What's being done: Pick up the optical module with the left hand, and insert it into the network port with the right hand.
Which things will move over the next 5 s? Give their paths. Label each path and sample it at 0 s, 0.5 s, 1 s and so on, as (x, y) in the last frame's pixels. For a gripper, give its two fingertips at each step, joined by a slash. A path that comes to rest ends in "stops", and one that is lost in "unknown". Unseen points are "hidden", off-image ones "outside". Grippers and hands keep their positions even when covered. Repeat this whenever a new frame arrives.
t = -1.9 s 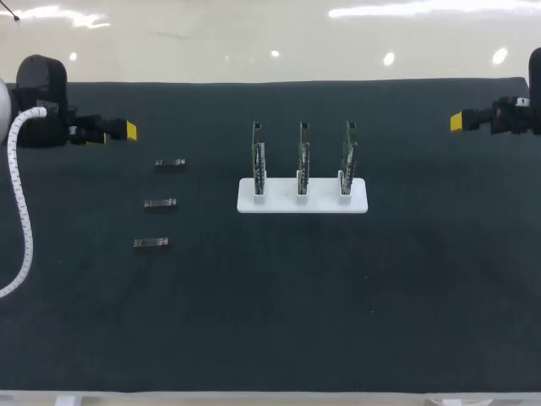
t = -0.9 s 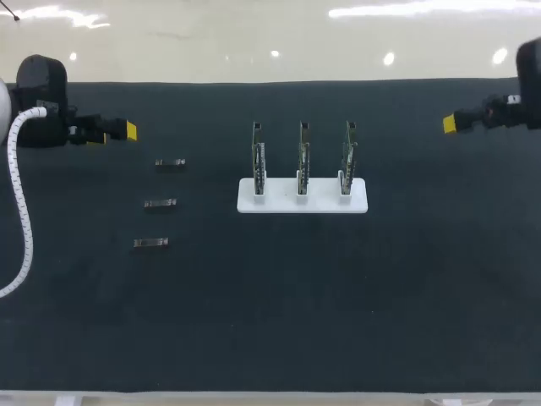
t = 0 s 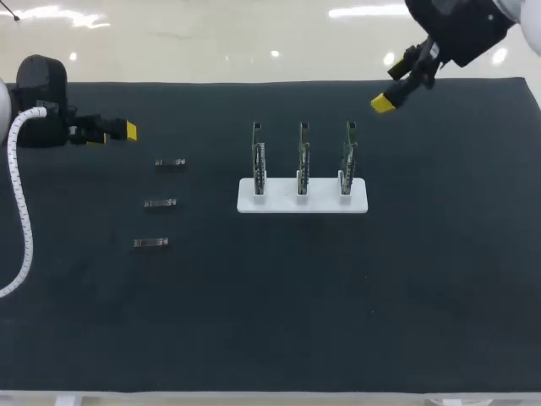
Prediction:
robot's left gripper: (99, 139)/(138, 134) (99, 139)/(138, 134) (99, 140)/(138, 134) (100, 141)/(139, 137) (81, 165)/(107, 181) (90, 173)/(103, 210) (113, 181)/(107, 231) (113, 189)/(103, 237) (128, 195)/(119, 239) (130, 203)/(123, 244) (136, 210)/(132, 250)
robot's right gripper: (379, 108)/(394, 78) (376, 121)/(382, 89) (368, 123)/(379, 89) stops

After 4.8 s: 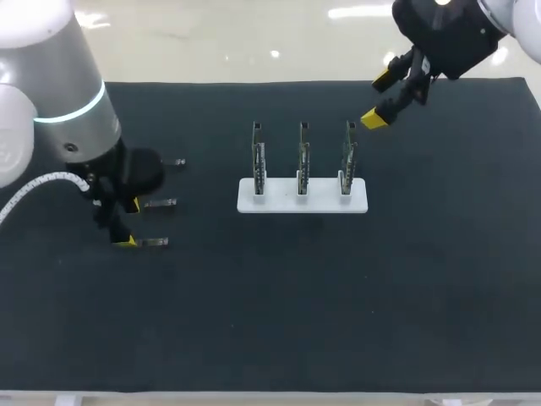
small metal optical module: (151, 244) (151, 244) (151, 244) (150, 234) (148, 222) (142, 204) (116, 162) (114, 154) (131, 139) (162, 129) (211, 117)
robot's left gripper: (134, 208)/(128, 248) (136, 214)/(133, 255) (139, 219)/(136, 260) (138, 223)/(135, 262) (140, 234)/(139, 255) (132, 202)/(131, 220) (111, 163)/(106, 180) (107, 159)/(101, 176) (125, 138)/(119, 157) (165, 128)/(159, 148) (212, 120)/(208, 138)

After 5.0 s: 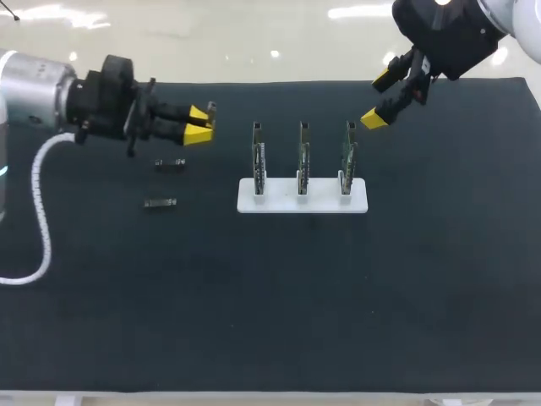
small metal optical module: (211, 117) (245, 118) (258, 109) stops
robot's left gripper: (212, 120)/(208, 138) (247, 122)/(243, 140) (260, 113)/(257, 130) (264, 110)/(260, 127) (264, 110)/(260, 127) (264, 110)/(260, 127) (264, 110)/(260, 127) (264, 110)/(260, 127) (264, 110)/(260, 127) (264, 110)/(260, 127) (266, 104)/(258, 133)
robot's right gripper: (368, 123)/(379, 89) (368, 123)/(379, 89) (368, 123)/(379, 90) (368, 123)/(379, 89) (368, 123)/(379, 90) (322, 113)/(330, 72) (276, 111)/(287, 71) (258, 113)/(273, 74) (258, 112)/(268, 84) (259, 106)/(264, 91) (260, 101)/(262, 95)

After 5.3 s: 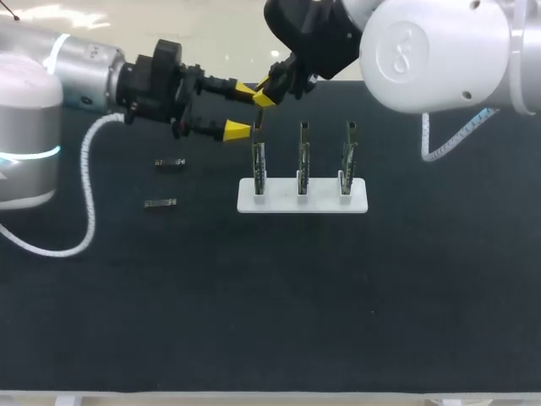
robot's left gripper: (257, 94)/(248, 134) (208, 98)/(202, 138) (163, 105)/(156, 147) (153, 107)/(144, 149) stops
robot's right gripper: (260, 100)/(262, 94) (260, 98)/(262, 92) (258, 97)/(259, 91) (258, 94)/(259, 88) (257, 94)/(259, 88) (257, 94)/(258, 88) (263, 94)/(264, 89) (255, 92)/(255, 86) (250, 95)/(250, 90) (252, 98)/(251, 92) (253, 102)/(253, 97)

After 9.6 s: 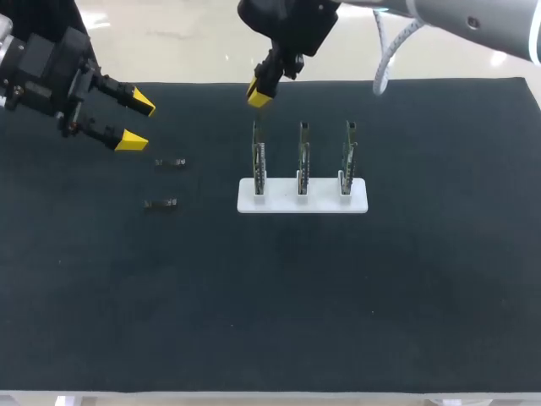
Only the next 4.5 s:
small metal optical module: (258, 114) (257, 116) (257, 117) (257, 117) (258, 117) (257, 118) (257, 123) (258, 130) (257, 134) (257, 135)
robot's right gripper: (254, 104)/(254, 98) (252, 106)/(251, 101) (250, 106)/(250, 98) (250, 113)/(250, 88) (249, 96)/(249, 94) (253, 98)/(253, 97) (255, 105)/(255, 104) (255, 112)/(255, 111) (255, 117)/(255, 116) (255, 118)/(255, 118)

